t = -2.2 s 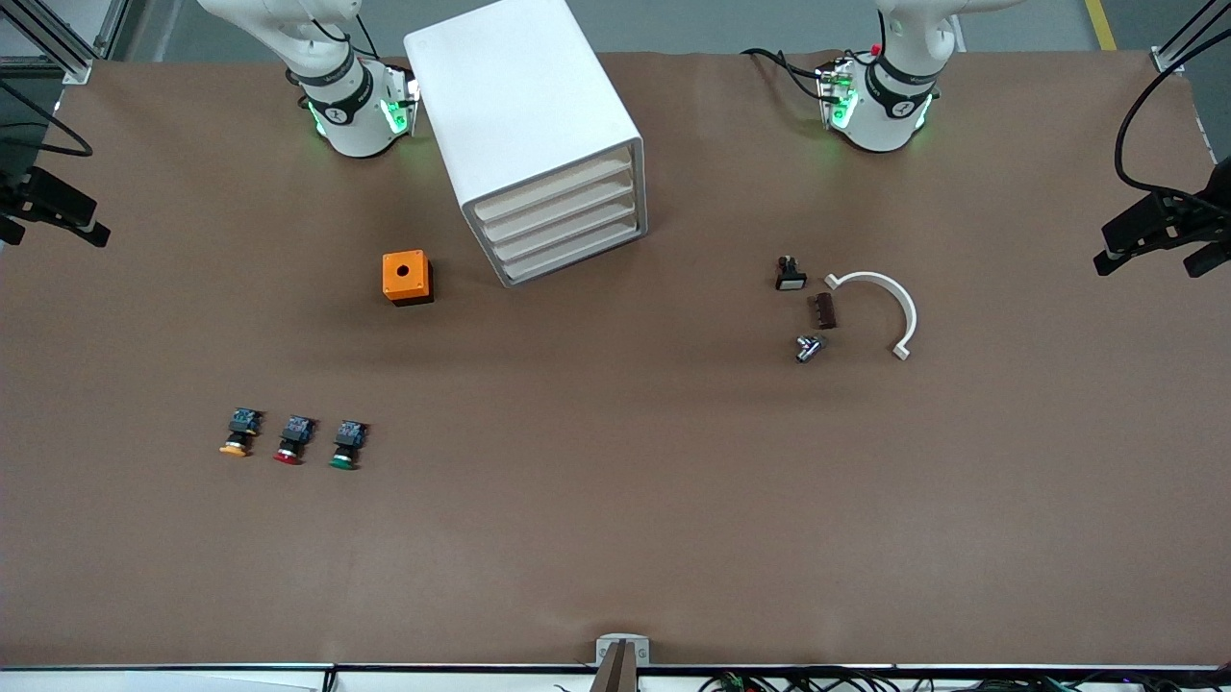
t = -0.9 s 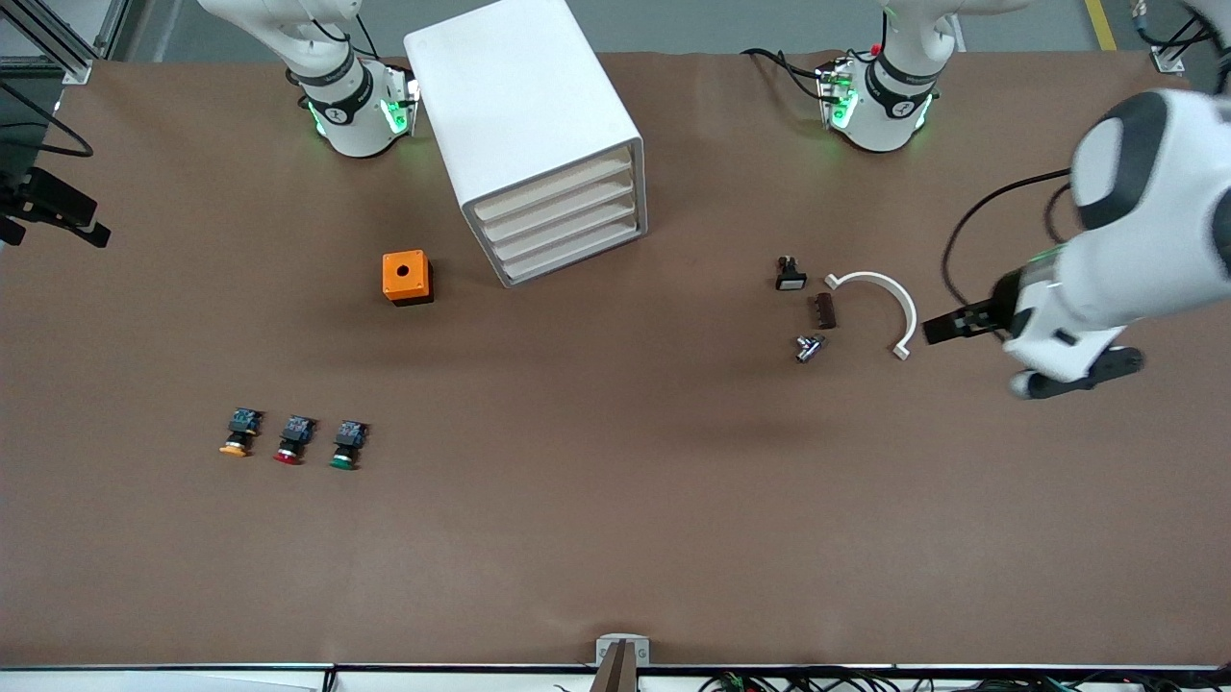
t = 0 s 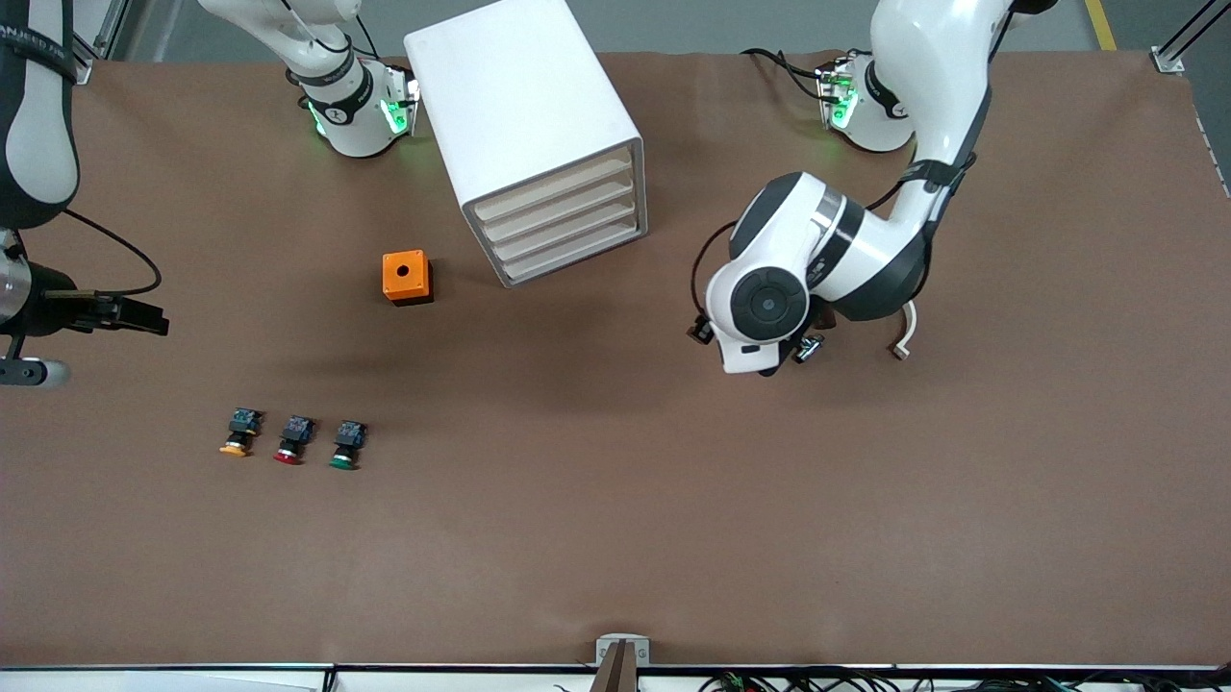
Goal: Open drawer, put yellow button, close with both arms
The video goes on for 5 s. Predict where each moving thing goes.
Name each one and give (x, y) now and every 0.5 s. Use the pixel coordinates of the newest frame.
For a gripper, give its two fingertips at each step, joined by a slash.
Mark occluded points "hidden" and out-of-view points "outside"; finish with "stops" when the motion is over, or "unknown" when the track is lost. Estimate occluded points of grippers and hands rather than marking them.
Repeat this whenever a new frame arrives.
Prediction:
yellow push button: (239, 432) (239, 432) (239, 432) (239, 432) (239, 432) (239, 432) (246, 426) (252, 420) (312, 364) (394, 297) (487, 247)
white cabinet drawer: (535, 142) (535, 142) (535, 142) (535, 142) (535, 142) (536, 144) (551, 177) (566, 210) stops
robot's left gripper: (706, 318)/(739, 271) (637, 278)/(648, 224) (600, 230)/(604, 185) (590, 209)/(593, 182) (581, 184)/(583, 164) (579, 167)/(579, 162) (596, 202)/(596, 196) (617, 240)/(617, 232) (612, 271)/(621, 236) (601, 308)/(635, 256) (602, 319)/(650, 283)
robot's right gripper: (94, 324)/(163, 327) (115, 377)/(176, 385) (163, 418)/(216, 427) (204, 425)/(251, 435) (214, 420)/(261, 429) (216, 420)/(262, 428) (229, 423)/(255, 427) (244, 413)/(265, 420) (317, 347)/(337, 360) (406, 277)/(425, 294) (500, 227)/(518, 245)

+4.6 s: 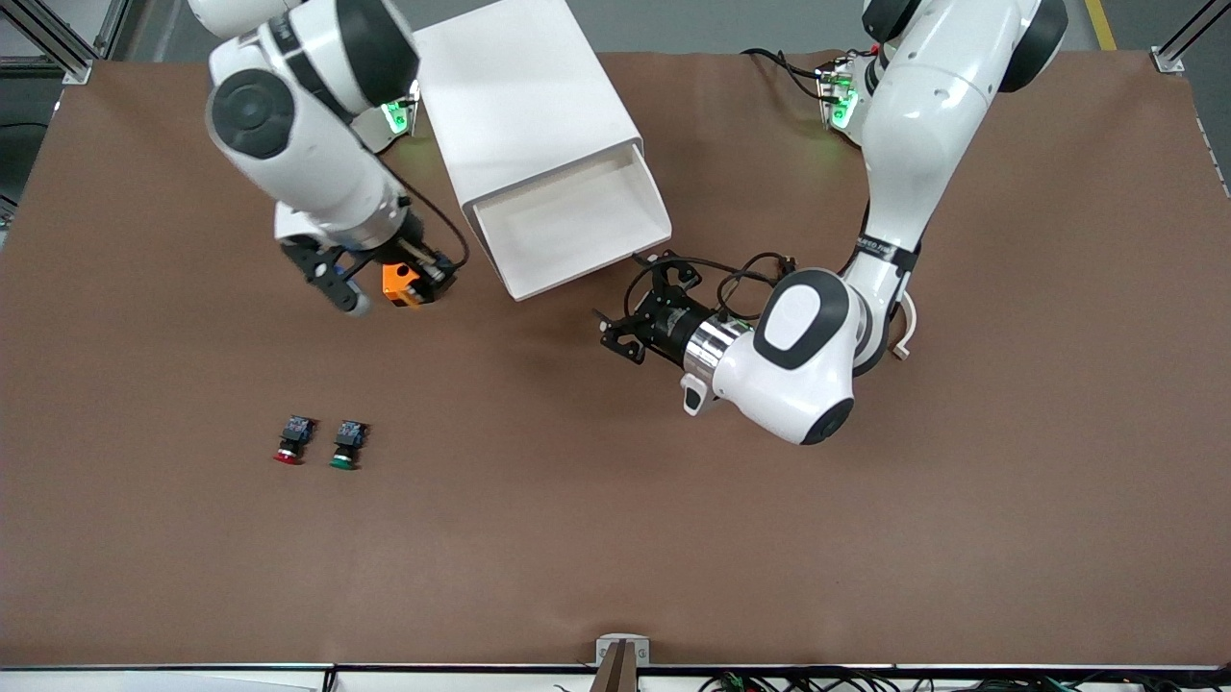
yellow push button: (410, 284) (504, 238) (544, 224) (577, 215) (577, 215) (577, 215) hidden hidden hidden hidden hidden
white cabinet drawer: (569, 217) (569, 217) (569, 217) (569, 217) (569, 217) (569, 216) (559, 197) (548, 174) (539, 153) (535, 143) (535, 142)
robot's left gripper: (596, 310)/(632, 260) (605, 325)/(654, 291) (602, 331)/(657, 307) (592, 319)/(646, 296) (593, 319)/(647, 296) (588, 306)/(641, 284) (563, 273)/(615, 252) (547, 246)/(598, 224) (536, 224)/(585, 201) (534, 215)/(582, 191) (539, 236)/(588, 210)
robot's right gripper: (430, 265)/(449, 282) (514, 221)/(530, 240) (572, 200)/(587, 218) (578, 193)/(596, 218) (548, 186)/(584, 229) (374, 211)/(429, 250) (157, 260)/(219, 283) (73, 260)/(147, 273) (81, 285)/(155, 291) (72, 284)/(146, 291) (59, 279)/(134, 286)

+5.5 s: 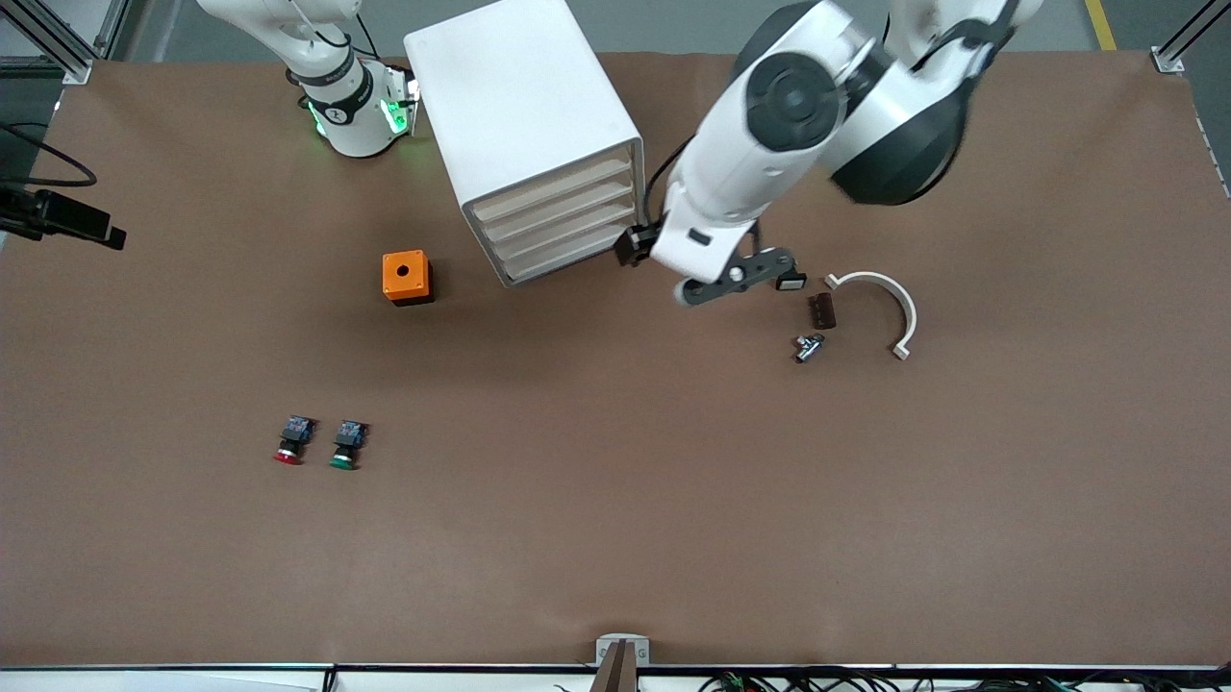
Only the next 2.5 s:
robot's left gripper: (640, 258)/(702, 237) (814, 231)/(888, 226) (986, 229)/(1064, 234) (1085, 239)/(1162, 240) (1135, 235)/(1217, 233) (1130, 236)/(1213, 234)
robot's right gripper: (45, 231)/(120, 240) (43, 209)/(118, 217) (47, 189)/(119, 197) stops

